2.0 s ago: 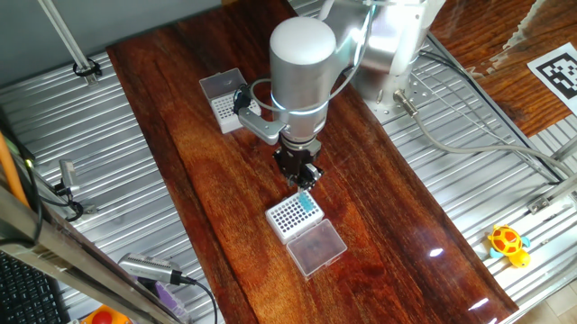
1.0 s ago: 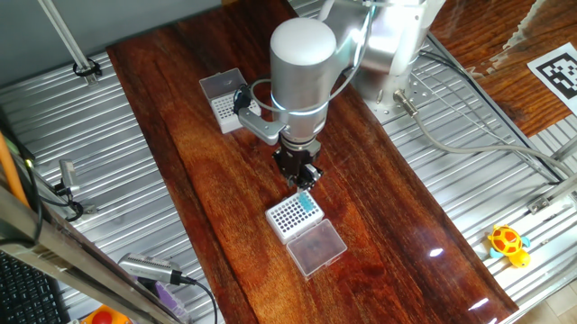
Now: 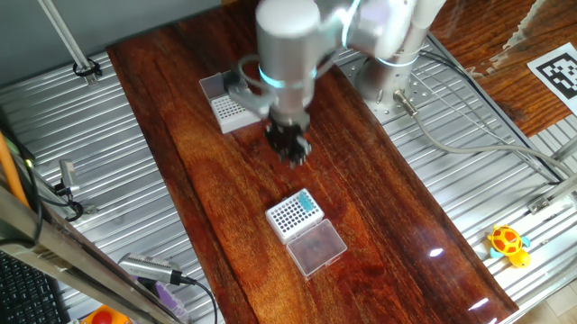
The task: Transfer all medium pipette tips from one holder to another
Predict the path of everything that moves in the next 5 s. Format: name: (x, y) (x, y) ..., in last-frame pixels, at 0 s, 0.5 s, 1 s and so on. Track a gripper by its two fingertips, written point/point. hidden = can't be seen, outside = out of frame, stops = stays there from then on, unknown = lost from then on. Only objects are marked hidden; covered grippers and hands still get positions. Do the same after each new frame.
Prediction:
gripper: (290, 159)/(284, 156) (279, 128)/(272, 125) (280, 106)/(273, 104) (277, 105)/(276, 105) (278, 104)/(277, 104) (252, 92)/(247, 89) (252, 86)/(246, 84) (239, 85)/(233, 82) (239, 90)/(233, 87) (240, 95)/(234, 93) (237, 92)/(235, 92)

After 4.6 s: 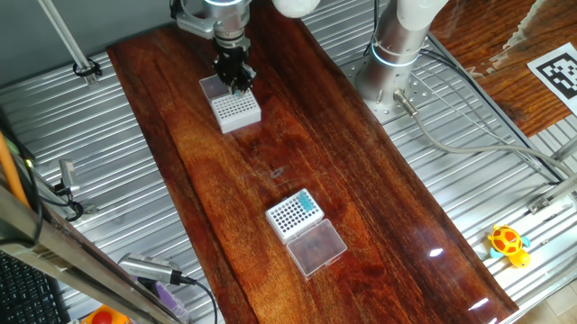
blue pipette tip: (238, 95) (238, 90) (238, 85) (244, 87) (267, 119) (274, 131) (274, 130) (275, 129) (281, 149) (288, 174) (295, 199)
gripper: (240, 95)/(234, 93) (237, 90)/(235, 90) (238, 78)/(236, 77) (244, 87)/(242, 86) (265, 116)/(263, 115) (273, 126)/(271, 124) (273, 126)/(271, 124) (274, 125)/(271, 124) (273, 126)/(271, 125) (278, 163)/(276, 162) (294, 197)/(292, 196)

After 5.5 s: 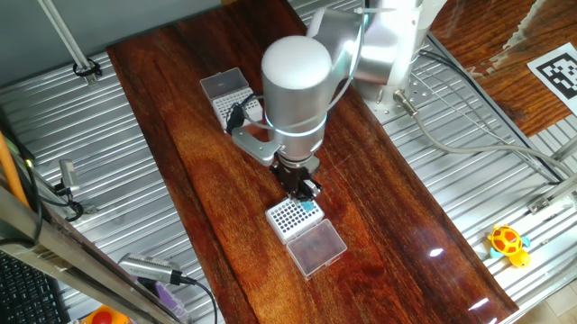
blue pipette tip: (300, 204) (294, 199) (296, 194) (297, 192) (298, 192) (298, 193) (298, 193) (295, 196) stops
gripper: (296, 198)/(294, 197) (292, 191)/(290, 190) (294, 188)/(292, 187) (296, 187)/(294, 185) (296, 187)/(294, 186) (297, 189)/(295, 187) (297, 189)/(295, 188) (294, 192)/(292, 190) (295, 194)/(291, 191) (287, 177)/(275, 170) (272, 154)/(272, 154)

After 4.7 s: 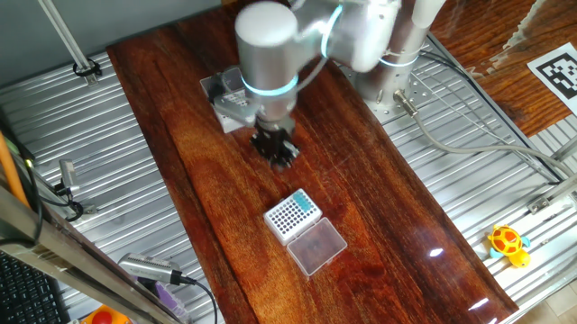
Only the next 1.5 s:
gripper: (280, 166)/(270, 161) (272, 154)/(272, 154) (266, 151)/(266, 151) (233, 138)/(233, 138)

